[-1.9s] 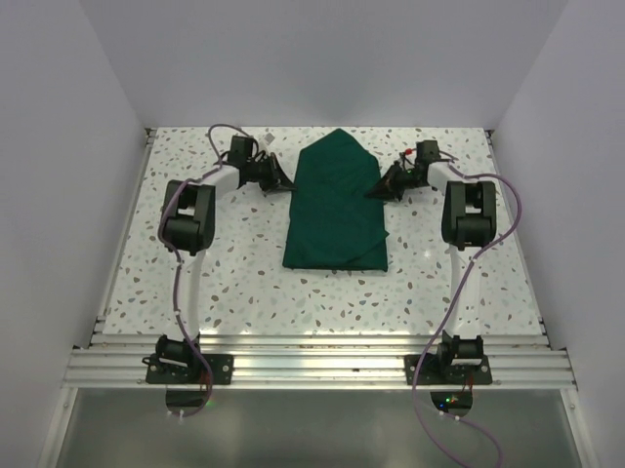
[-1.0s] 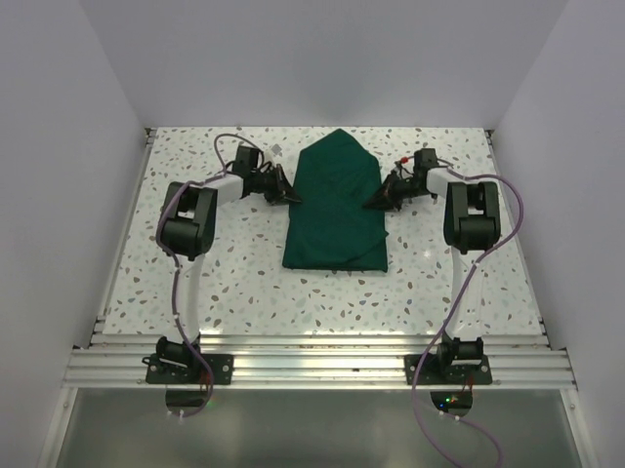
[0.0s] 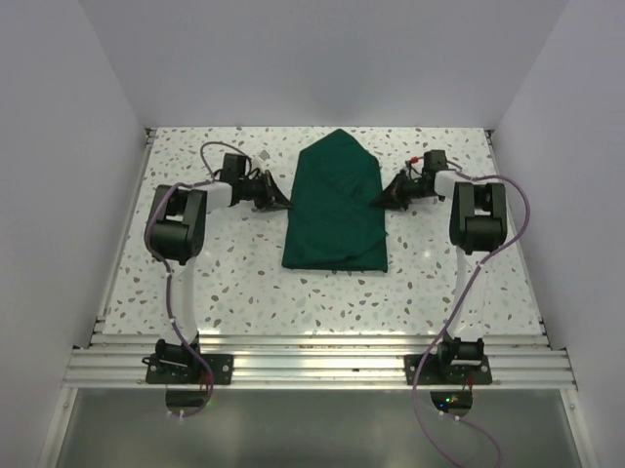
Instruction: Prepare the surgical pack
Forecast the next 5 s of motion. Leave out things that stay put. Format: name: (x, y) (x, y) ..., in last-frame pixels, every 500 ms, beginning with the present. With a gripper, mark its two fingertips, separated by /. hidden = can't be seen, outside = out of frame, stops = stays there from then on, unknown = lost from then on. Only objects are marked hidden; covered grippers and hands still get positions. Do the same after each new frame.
green surgical drape: (336, 206) (336, 206) (336, 206) (336, 206) (336, 206) (336, 206) (335, 203) (335, 210) (333, 230) (334, 246) (333, 259)
robot's left gripper: (292, 205)/(292, 205) (307, 156)/(308, 155) (308, 170)/(310, 169) (288, 152)/(298, 148) (297, 155)/(306, 152) (307, 157)/(307, 157) (307, 149)/(307, 149) (300, 157)/(300, 157) (300, 191)/(300, 191) (300, 237)/(300, 237) (293, 252)/(294, 252)
robot's right gripper: (370, 204)/(370, 204) (366, 172)/(366, 173) (368, 172)/(369, 173) (381, 162)/(388, 171) (370, 161)/(376, 167) (370, 166)/(371, 167) (369, 163)/(369, 164) (377, 164)/(377, 165) (371, 206)/(372, 206) (376, 231)/(376, 231) (377, 263)/(380, 265)

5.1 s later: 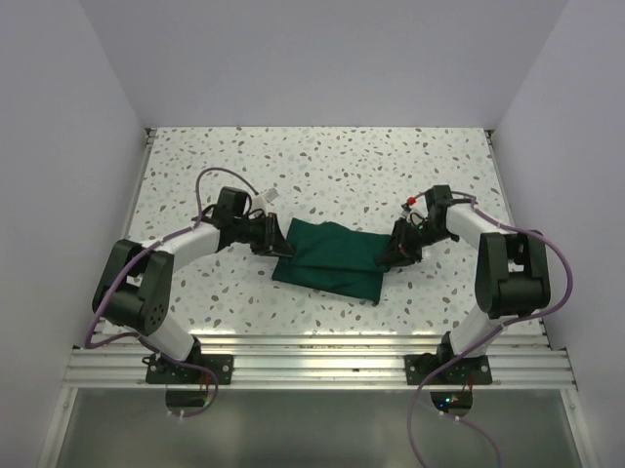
robot's left gripper: (291, 254)/(293, 254) (278, 230)/(286, 230) (272, 230)/(280, 230) (270, 236)/(278, 236) (269, 239)/(276, 238) (264, 239)/(271, 237) (265, 235)/(270, 234) (269, 240)/(271, 239) (261, 221)/(273, 222) (309, 231)/(325, 243) (310, 267)/(323, 285)
robot's right gripper: (377, 263)/(381, 266) (369, 223)/(383, 231) (343, 222)/(357, 229) (337, 229)/(348, 234) (338, 227)/(341, 229) (332, 270)/(335, 271) (363, 268)/(365, 269) (397, 268)/(400, 268) (364, 233)/(367, 234) (381, 218)/(401, 229) (387, 254)/(411, 267)

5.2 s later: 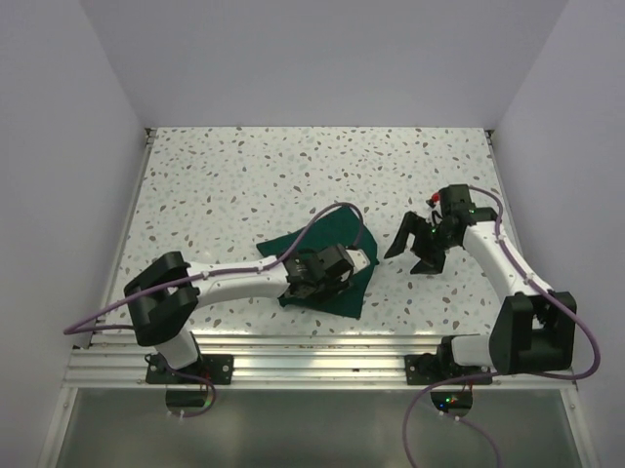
green surgical drape: (325, 262) (325, 262) (324, 260) (324, 259) (324, 259) (322, 257) (321, 255) (319, 253) (316, 253) stops
robot's left gripper: (312, 273)/(323, 292) (311, 276)/(321, 293) (311, 273)/(317, 284) (315, 275)/(317, 278) (316, 275)/(317, 278) (320, 271)/(321, 273) (321, 271)/(322, 273) (320, 269)/(321, 271) (318, 269)/(319, 271) (321, 259)/(328, 270) (318, 268)/(324, 279)
robot's right gripper: (386, 257)/(410, 271) (384, 259)/(408, 274) (382, 261)/(408, 278) (377, 258)/(401, 276) (358, 258)/(374, 282) (351, 254)/(363, 277) (336, 251)/(349, 272) (329, 251)/(336, 263) (328, 253)/(328, 254) stops

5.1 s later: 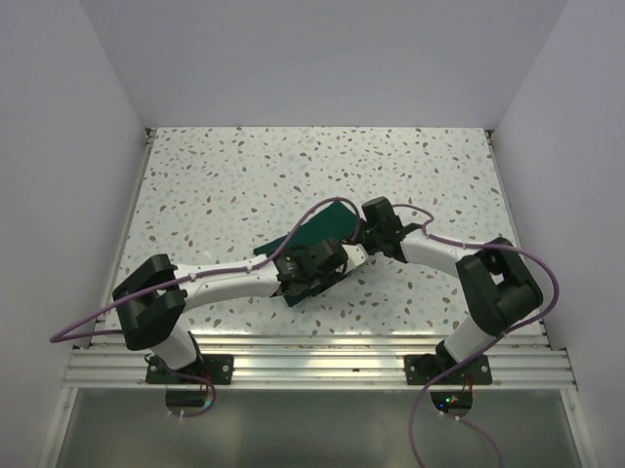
robot's left gripper: (316, 270)/(323, 281) (313, 270)/(314, 272) (324, 269)/(325, 270) (327, 269)/(328, 270) (328, 270)/(329, 271) (328, 270)/(329, 271) (328, 271)/(329, 272) (328, 271)/(329, 272) (326, 271)/(327, 272) (323, 275)/(324, 276) (322, 276)/(323, 277)
robot's right gripper: (327, 254)/(328, 255) (331, 245)/(341, 260) (353, 249)/(365, 262) (356, 268)/(358, 270) (340, 273)/(342, 274) (321, 268)/(322, 269) (335, 263)/(339, 268) (351, 268)/(353, 269) (318, 278)/(320, 280) (353, 256)/(364, 268) (350, 246)/(362, 263)

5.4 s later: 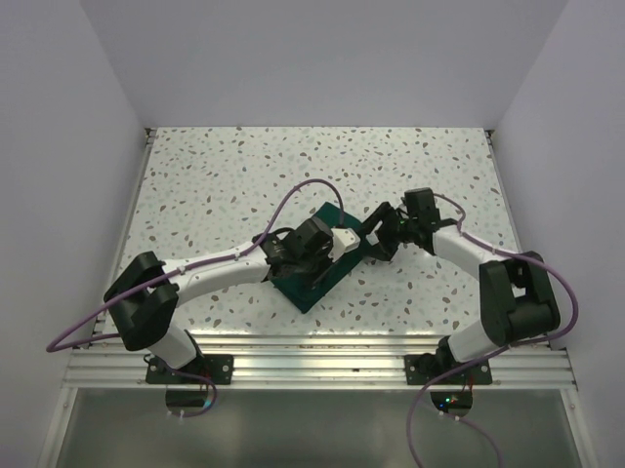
green surgical drape: (319, 256) (319, 256) (319, 256) (319, 257) (320, 257) (321, 258) (322, 259) (324, 260) (325, 256) (327, 253) (326, 242)
robot's left gripper: (322, 276)/(323, 277) (322, 276)/(323, 277) (322, 276)/(323, 277) (322, 276)/(323, 277) (318, 278)/(318, 279) (302, 268)/(322, 294) (328, 268)/(344, 289) (324, 292)/(329, 299) (316, 286)/(323, 293) (316, 280)/(324, 287) (318, 274)/(327, 280)
robot's right gripper: (349, 235)/(361, 252) (348, 236)/(359, 253) (347, 239)/(360, 258) (349, 242)/(355, 252) (354, 249)/(356, 253) (356, 253)/(363, 261) (358, 242)/(365, 249) (357, 261)/(357, 261) (357, 265)/(357, 265) (359, 267)/(359, 267) (364, 275)/(364, 275)

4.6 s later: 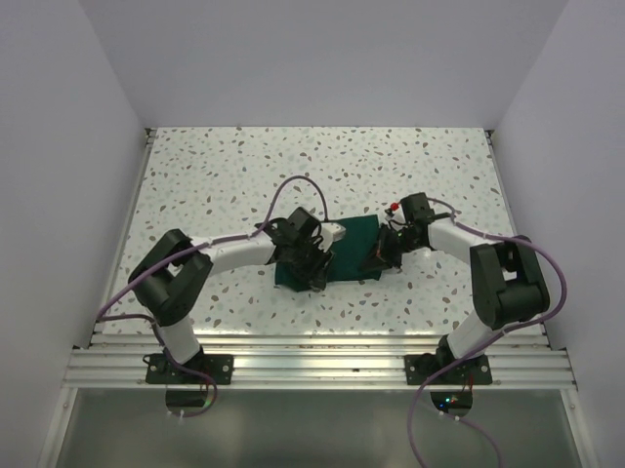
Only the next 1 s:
green surgical drape: (327, 253) (326, 239) (325, 224)
robot's left gripper: (316, 279)/(324, 286) (319, 273)/(328, 279) (314, 250)/(326, 256)
robot's right gripper: (360, 268)/(360, 268) (365, 274)/(365, 274) (357, 248)/(357, 248)

